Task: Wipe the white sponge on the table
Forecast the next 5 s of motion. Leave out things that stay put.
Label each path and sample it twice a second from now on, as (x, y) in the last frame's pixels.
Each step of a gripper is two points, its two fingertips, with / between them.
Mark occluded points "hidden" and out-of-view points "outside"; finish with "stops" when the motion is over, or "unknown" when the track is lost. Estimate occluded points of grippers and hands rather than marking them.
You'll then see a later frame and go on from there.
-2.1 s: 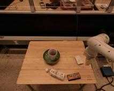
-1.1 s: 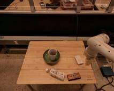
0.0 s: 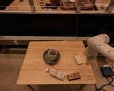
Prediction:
robot's right gripper: (86, 64)/(84, 54) (86, 65)/(84, 54) (87, 64)/(84, 53) (90, 59)/(84, 49) (92, 56)/(83, 48) (90, 55)/(80, 48) (89, 54)/(78, 50) (90, 54)/(80, 51) (88, 59)/(79, 57) (87, 58)/(78, 57) (81, 60)/(73, 60)

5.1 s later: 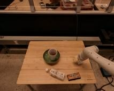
white sponge: (79, 60) (79, 59) (80, 58) (79, 59) (78, 60) (73, 63) (76, 62) (79, 62) (80, 60) (76, 63) (72, 65)
robot's right gripper: (81, 60)/(73, 61) (82, 58)/(74, 59) (81, 59)/(76, 59) (78, 61)/(77, 61) (75, 62)/(75, 62) (73, 63)/(72, 63) (73, 66)/(73, 66) (80, 66)/(80, 66) (79, 59)/(78, 59) (71, 59)/(71, 59) (73, 65)/(72, 65)

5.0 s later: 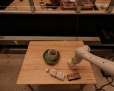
white sponge: (72, 65) (81, 66) (79, 59) (71, 61) (75, 64) (80, 64) (79, 58) (71, 59) (75, 63) (84, 63) (75, 60)
robot's right gripper: (73, 65)/(72, 65) (82, 67)/(81, 67) (79, 60)/(78, 60) (69, 60)/(69, 60) (71, 68)/(71, 68) (82, 65)/(81, 65) (78, 58)/(77, 58) (69, 59)/(69, 59) (75, 66)/(75, 66) (84, 63)/(83, 64) (76, 57)/(76, 57)

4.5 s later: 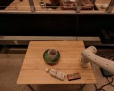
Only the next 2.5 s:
white sponge: (84, 63) (75, 60) (70, 60) (74, 66) (81, 63) (78, 56)
robot's right gripper: (84, 63)/(83, 64) (76, 57)/(76, 57) (68, 60)/(68, 60) (75, 68)/(74, 68) (81, 63)/(80, 63) (74, 57)/(74, 57)

